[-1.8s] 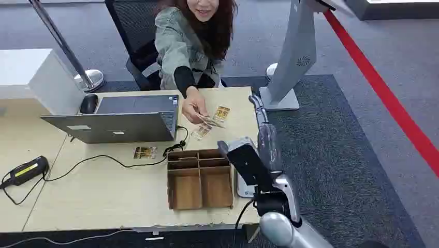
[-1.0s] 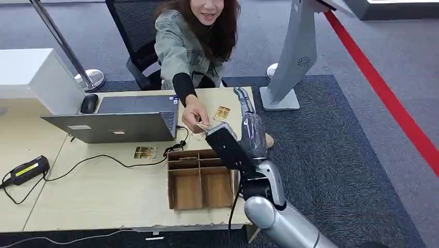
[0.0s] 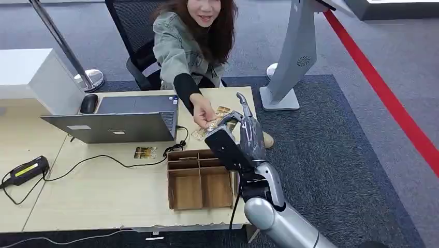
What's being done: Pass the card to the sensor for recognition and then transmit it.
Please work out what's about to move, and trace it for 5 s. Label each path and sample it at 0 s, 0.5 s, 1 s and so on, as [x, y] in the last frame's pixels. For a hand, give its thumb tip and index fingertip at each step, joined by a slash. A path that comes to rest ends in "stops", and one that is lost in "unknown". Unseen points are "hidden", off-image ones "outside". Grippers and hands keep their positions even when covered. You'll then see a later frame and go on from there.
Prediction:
yellow printed card: [224, 123] [242, 138] [256, 152] [254, 168] [252, 184] [250, 194] [250, 195] [256, 153] [255, 117] [224, 105] [205, 104]
robot hand: [220, 129]/[219, 124] [241, 145]/[239, 140] [258, 160]/[254, 155] [255, 174]/[251, 169] [252, 189]/[249, 184] [249, 198]/[247, 193] [249, 199]/[246, 195] [255, 160]/[252, 155] [253, 125]/[251, 120] [220, 112]/[220, 106] [203, 111]/[201, 104]
human hand on the left: [213, 119]/[209, 127] [212, 93]/[211, 100] [212, 75]/[214, 81] [217, 88]/[218, 94] [221, 101]/[222, 106] [224, 108]/[224, 114] [224, 108]/[224, 114] [225, 93]/[225, 102] [225, 83]/[223, 93] [219, 92]/[215, 101] [206, 91]/[198, 103]

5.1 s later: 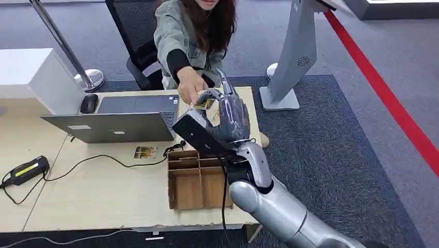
yellow printed card: [202, 103] [217, 108] [224, 109] stops
robot hand: [200, 110]/[198, 103] [209, 151]/[211, 114] [218, 174]/[219, 124] [218, 175]/[219, 127] [213, 172]/[215, 125] [207, 169]/[211, 124] [208, 166]/[210, 128] [209, 164]/[210, 132] [209, 164]/[210, 133] [210, 166]/[211, 135] [211, 170]/[211, 138]
human hand on the left: [204, 91]/[195, 103] [207, 97]/[207, 106] [167, 93]/[164, 99] [136, 89]/[128, 94] [132, 90]/[122, 94] [127, 92]/[115, 94] [126, 92]/[114, 94] [126, 92]/[115, 94] [126, 92]/[115, 94] [127, 91]/[117, 93] [127, 90]/[120, 92]

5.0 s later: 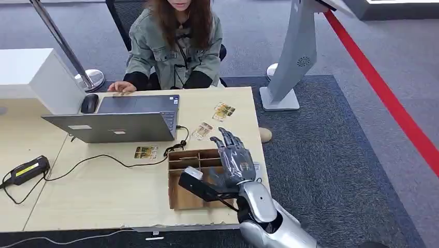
robot hand: [211, 170]/[211, 138] [209, 173]/[209, 141] [209, 175]/[209, 146] [212, 174]/[211, 144] [216, 169]/[215, 138] [217, 168]/[216, 139] [218, 166]/[216, 141] [218, 165]/[216, 145] [217, 164]/[215, 150] [218, 162]/[217, 155] [220, 156]/[218, 149]
human hand on the left: [127, 90]/[120, 92] [126, 89]/[121, 90] [126, 89]/[121, 90] [126, 89]/[121, 90] [126, 89]/[121, 90] [126, 89]/[121, 90] [126, 89]/[121, 90] [126, 89]/[121, 90] [126, 89]/[121, 90] [126, 81]/[120, 81] [130, 55]/[125, 49]

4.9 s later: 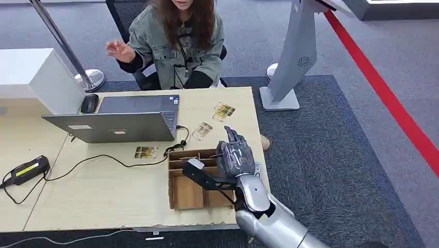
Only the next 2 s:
orange printed card: [215, 157] [216, 136] [219, 114] [226, 95] [226, 93]
robot hand: [220, 160]/[217, 153] [223, 142]/[222, 133] [227, 121]/[227, 111] [232, 100]/[232, 93] [235, 101]/[233, 95]
human hand on the left: [123, 51]/[115, 42] [160, 72]/[163, 75] [194, 85]/[204, 98] [211, 77]/[212, 91] [219, 90]/[217, 97]

